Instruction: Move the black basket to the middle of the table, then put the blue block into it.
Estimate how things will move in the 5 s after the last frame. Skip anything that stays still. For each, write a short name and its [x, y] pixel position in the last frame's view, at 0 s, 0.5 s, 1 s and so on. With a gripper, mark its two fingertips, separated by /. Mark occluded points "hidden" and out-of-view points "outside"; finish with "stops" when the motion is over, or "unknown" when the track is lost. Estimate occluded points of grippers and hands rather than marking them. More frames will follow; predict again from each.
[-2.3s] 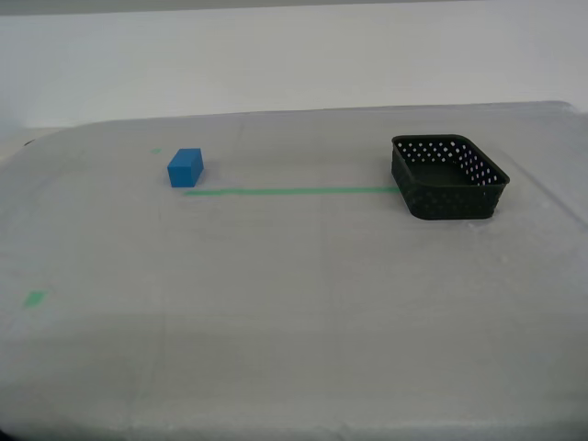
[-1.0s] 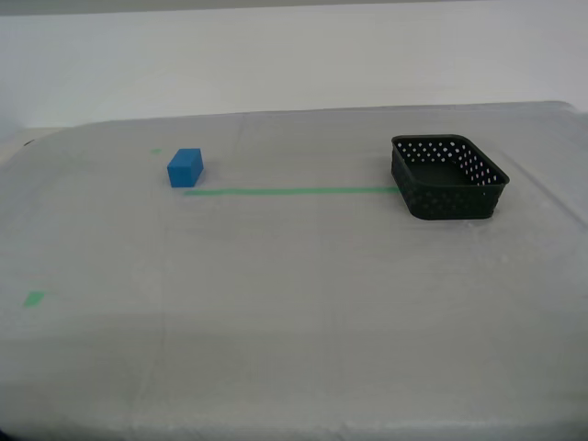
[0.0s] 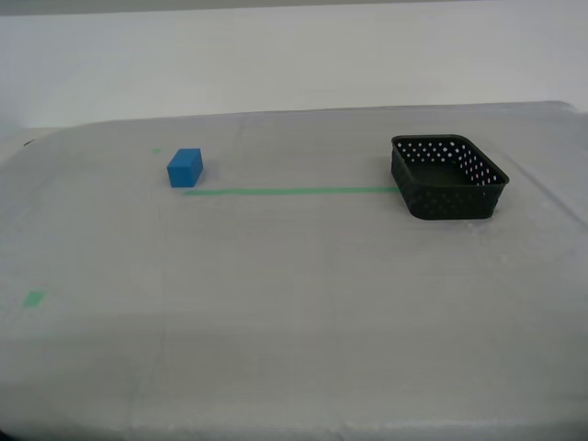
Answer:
right gripper: outside outside outside outside [519, 16]/[582, 18] [492, 40]/[555, 41] [473, 79]/[533, 80] [462, 110]/[518, 110] [456, 143]/[507, 143] [458, 158]/[508, 156] [455, 178]/[504, 177]

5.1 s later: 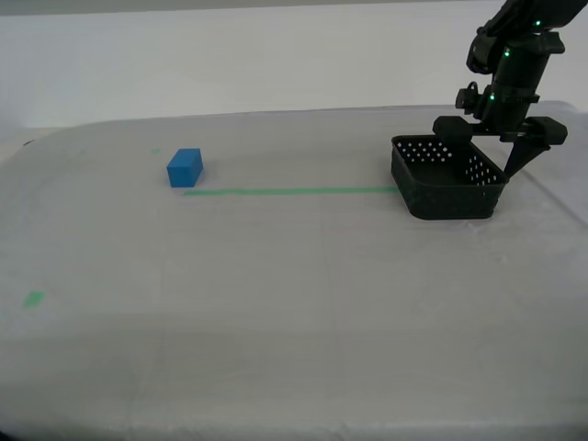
black perforated basket: [447, 176] [447, 176] [447, 176] [447, 176] [447, 173] [445, 154] [442, 134] [401, 128] [358, 123] [332, 124] [320, 130]
right gripper: [455, 182]/[503, 181] [459, 181]/[497, 180] [463, 180]/[490, 180] [468, 179]/[483, 179] [471, 175]/[476, 175] [471, 154]/[475, 154] [470, 133]/[475, 133] [433, 127]/[437, 127] [393, 122]/[398, 122] [371, 123]/[376, 123] [363, 128]/[367, 129]

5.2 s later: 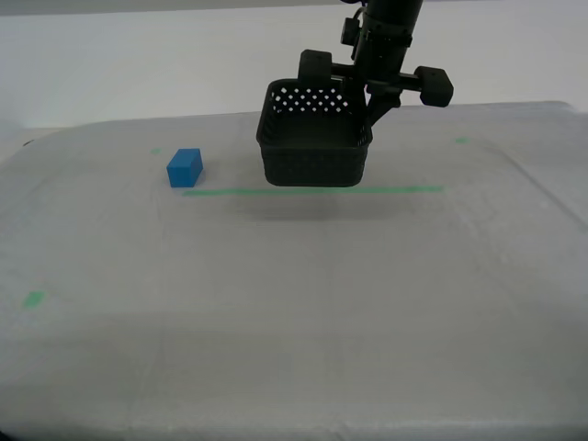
black perforated basket: [314, 133] [316, 166] [314, 181] [321, 191] stops
right gripper: [359, 130]/[364, 131] [357, 161]/[362, 162] [356, 174]/[360, 175] [361, 187]/[366, 188] [362, 192]/[368, 193] [352, 188]/[376, 190] [336, 182]/[390, 185] [366, 135]/[425, 134] [396, 88]/[461, 83] [439, 51]/[509, 43] [516, 56]/[586, 49]

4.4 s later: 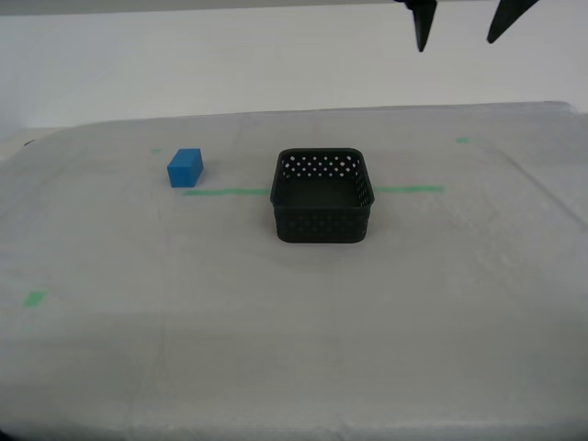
right gripper: [421, 51]/[490, 42] [516, 53]/[586, 45] [519, 70]/[586, 65] [521, 83]/[586, 81] stops

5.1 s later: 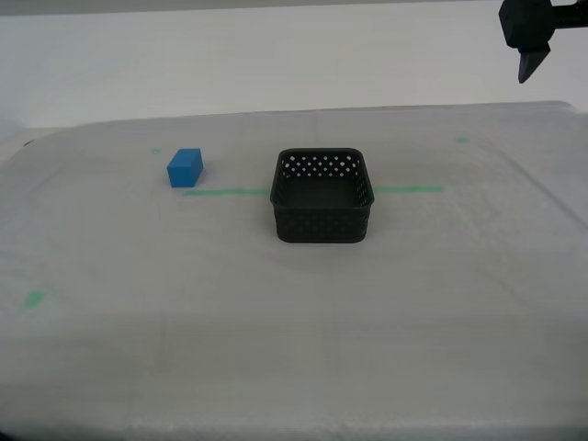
left gripper: outside [99, 10]/[105, 9] [130, 41]/[135, 40] [152, 76]/[157, 75] [159, 93]/[164, 92] [156, 99]/[172, 99] [146, 99]/[187, 97] [142, 99]/[194, 95] [141, 100]/[193, 95] [140, 100]/[192, 95] [143, 107]/[194, 103]

